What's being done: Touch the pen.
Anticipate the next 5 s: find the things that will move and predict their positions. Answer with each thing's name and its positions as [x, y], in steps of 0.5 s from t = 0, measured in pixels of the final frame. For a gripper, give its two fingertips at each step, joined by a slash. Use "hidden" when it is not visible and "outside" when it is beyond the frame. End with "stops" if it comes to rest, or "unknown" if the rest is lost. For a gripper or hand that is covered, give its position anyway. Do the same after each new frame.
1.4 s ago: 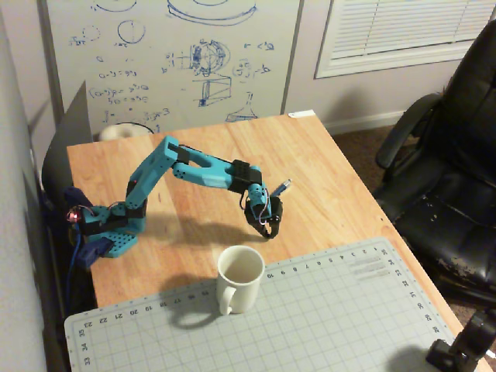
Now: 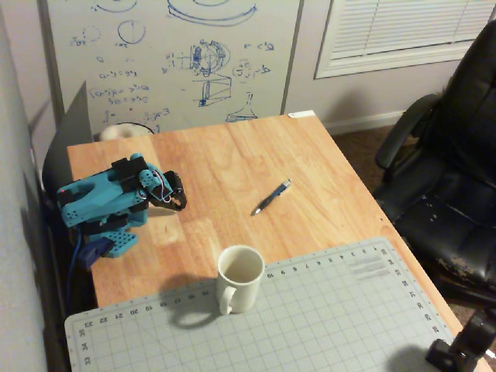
black gripper: [180, 210]/[183, 208] [192, 181]/[195, 178] [214, 139]/[216, 137] [218, 131]/[221, 127] [212, 105]/[216, 101] [251, 95]/[253, 91] [284, 56]/[284, 52] [281, 104]/[282, 101] [257, 158]/[259, 156] [237, 182]/[240, 180] [241, 184]/[245, 181]

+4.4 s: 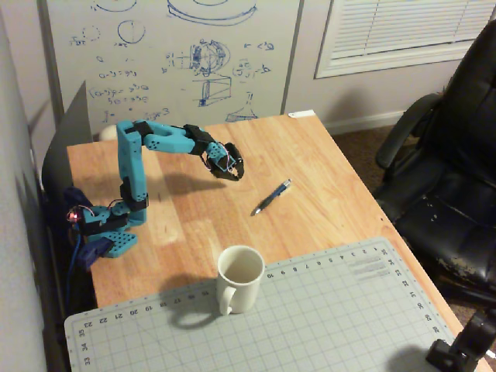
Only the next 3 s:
black gripper: [237, 181]/[240, 178] [235, 188]/[239, 185] [268, 167]/[270, 165] [271, 183]/[273, 182] [271, 195]/[274, 194] [271, 199]/[274, 197] [271, 200]/[274, 198]

